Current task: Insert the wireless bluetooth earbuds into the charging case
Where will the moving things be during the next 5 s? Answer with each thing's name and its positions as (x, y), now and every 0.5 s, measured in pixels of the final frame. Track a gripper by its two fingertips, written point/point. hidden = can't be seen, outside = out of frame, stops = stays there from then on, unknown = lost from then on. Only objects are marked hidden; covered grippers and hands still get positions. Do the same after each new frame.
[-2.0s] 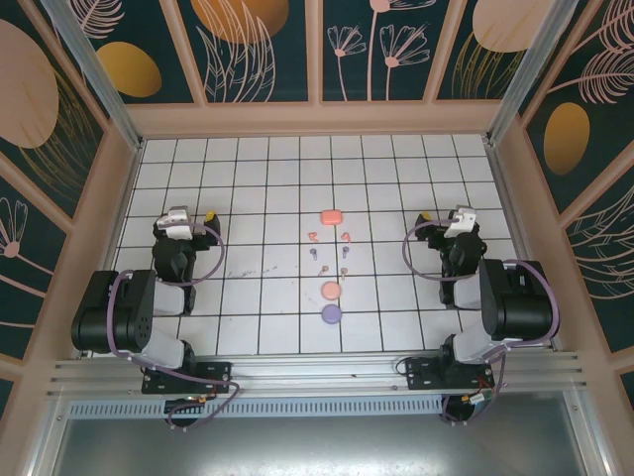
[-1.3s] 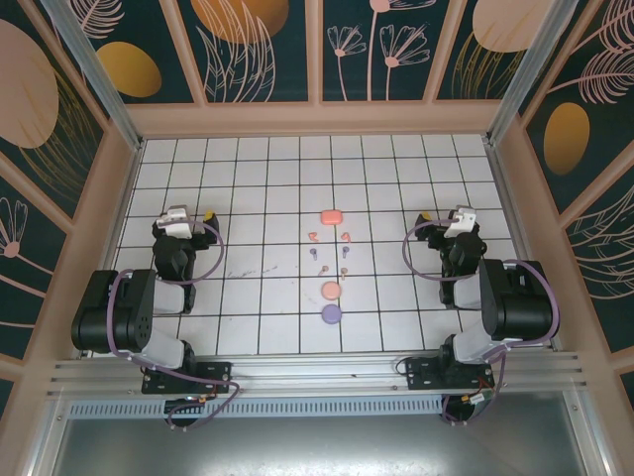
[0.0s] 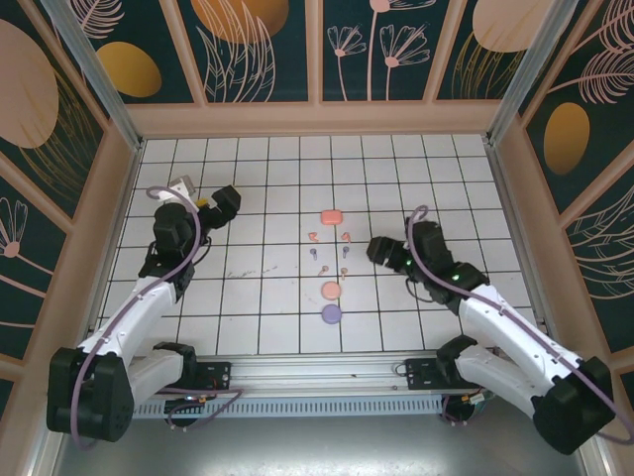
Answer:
purple round charging case: (332, 314) (332, 314) (332, 314) (332, 314) (332, 314) hidden hidden (321, 214) (316, 214) stops
robot's left gripper: (206, 199)/(232, 187) (222, 219)/(247, 204) (219, 223)/(244, 206) (219, 227)/(244, 211) (220, 229)/(244, 213) (225, 232)/(248, 215) (231, 240)/(249, 227) (259, 231)/(273, 225) (291, 224)/(300, 223) (301, 220)/(310, 219) (306, 218)/(313, 217)
robot's right gripper: (374, 245)/(398, 253) (335, 291)/(363, 297) (317, 297)/(347, 302) (318, 305)/(346, 310) (319, 308)/(342, 312) (325, 310)/(340, 313) (319, 268)/(334, 274) (322, 205)/(333, 216) (310, 206)/(320, 218) stops

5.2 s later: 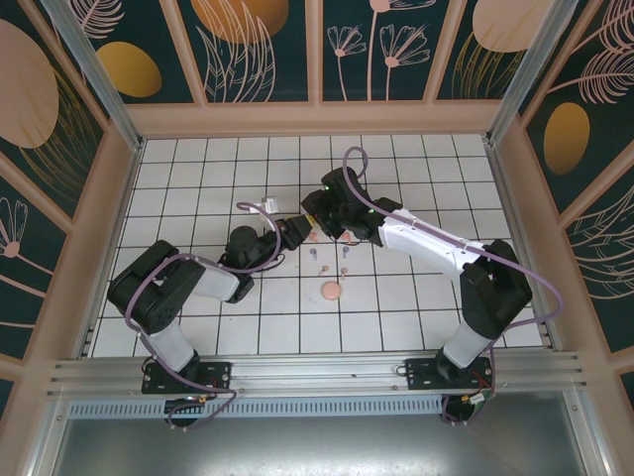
purple round charging case: (312, 213) (313, 212) (314, 219) (322, 230) (327, 234) stops
robot's left gripper: (307, 216)/(313, 216) (309, 214)/(312, 214) (308, 217)/(311, 217) (324, 233)/(326, 235) stops
robot's right gripper: (307, 206)/(316, 218) (303, 201)/(318, 220) (344, 198)/(362, 215) (336, 226)/(353, 226) (330, 233)/(345, 231) (342, 239)/(355, 239) (344, 239)/(356, 238) (336, 235)/(346, 234) (336, 230)/(344, 230) (334, 230)/(340, 229) (333, 231)/(339, 231)

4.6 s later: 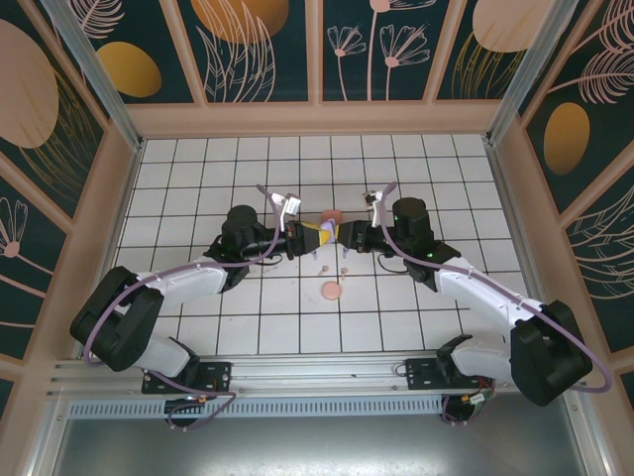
purple round charging case: (328, 231) (328, 231) (327, 231) (327, 230) (327, 230) (328, 229) (336, 226) (340, 224) stops
robot's left gripper: (327, 232)/(329, 234) (327, 233)/(329, 234) (327, 232)/(328, 233) (326, 231)/(328, 233) (325, 231)/(327, 233) (322, 226)/(330, 233) (311, 202)/(330, 219) (323, 213)/(333, 228) (332, 217)/(339, 230) (337, 221)/(342, 231) (338, 224)/(342, 232)
robot's right gripper: (333, 230)/(340, 230) (333, 231)/(339, 231) (333, 231)/(336, 230) (334, 231)/(334, 231) (332, 231)/(332, 231) (334, 231)/(334, 230) (344, 226)/(344, 226) (351, 223)/(351, 223) stops

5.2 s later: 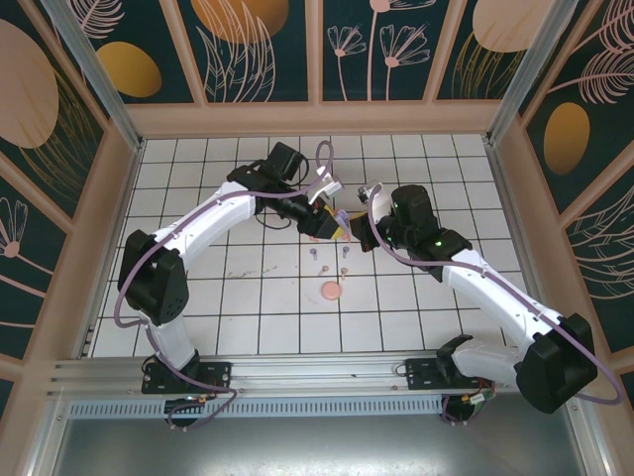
purple round charging case: (341, 222) (341, 223) (336, 217) (297, 190) (270, 201) (261, 199) (252, 197) stops
robot's left gripper: (339, 226)/(342, 232) (341, 228)/(342, 232) (334, 222)/(336, 226) (299, 196)/(303, 200) (274, 205)/(280, 209) (263, 202)/(269, 206) (257, 199)/(263, 203) stops
robot's right gripper: (350, 221)/(350, 221) (350, 221)/(351, 221) (351, 214)/(369, 207) (356, 219)/(375, 221) (324, 242)/(343, 243) (309, 243)/(325, 243) (307, 249)/(320, 248) (308, 251)/(319, 249) (310, 252)/(320, 251) stops

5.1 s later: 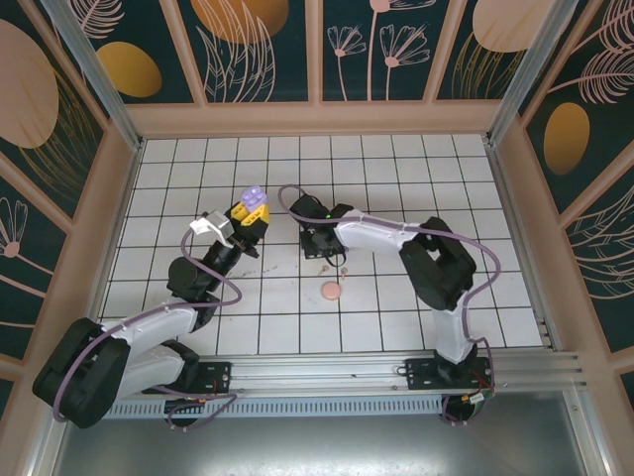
purple round charging case: (254, 198) (266, 197) (278, 195) (286, 194) stops
purple earbud: hidden hidden hidden (297, 189) (292, 189) (289, 190) (287, 193) (286, 194) stops
robot's left gripper: (259, 200)/(265, 205) (273, 201)/(278, 207) (285, 202)/(290, 208) (291, 196)/(296, 203) (294, 196)/(298, 203) (294, 196)/(299, 203) (295, 196)/(299, 204) (295, 196)/(299, 203) (295, 196)/(299, 203) (294, 197)/(298, 204) (291, 200)/(295, 207)
robot's right gripper: (316, 250)/(320, 249) (321, 204)/(325, 204) (307, 178)/(312, 176) (295, 190)/(299, 187) (292, 187)/(296, 184) (290, 189)/(294, 186) (290, 191)/(293, 189) (280, 197)/(290, 189) (287, 191)/(313, 179) (334, 174)/(360, 174) (351, 215)/(373, 222)

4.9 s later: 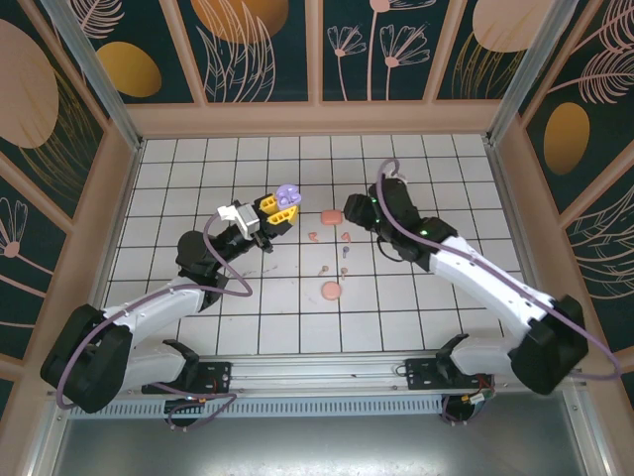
robot's right gripper: (353, 203)/(376, 210) (348, 241)/(364, 245) (342, 242)/(356, 245) (340, 245)/(352, 248) (341, 246)/(351, 247) (342, 246)/(351, 247) (344, 246)/(349, 247) (342, 242)/(347, 243) (337, 189)/(342, 190) (308, 163)/(314, 163) (293, 177)/(299, 176)

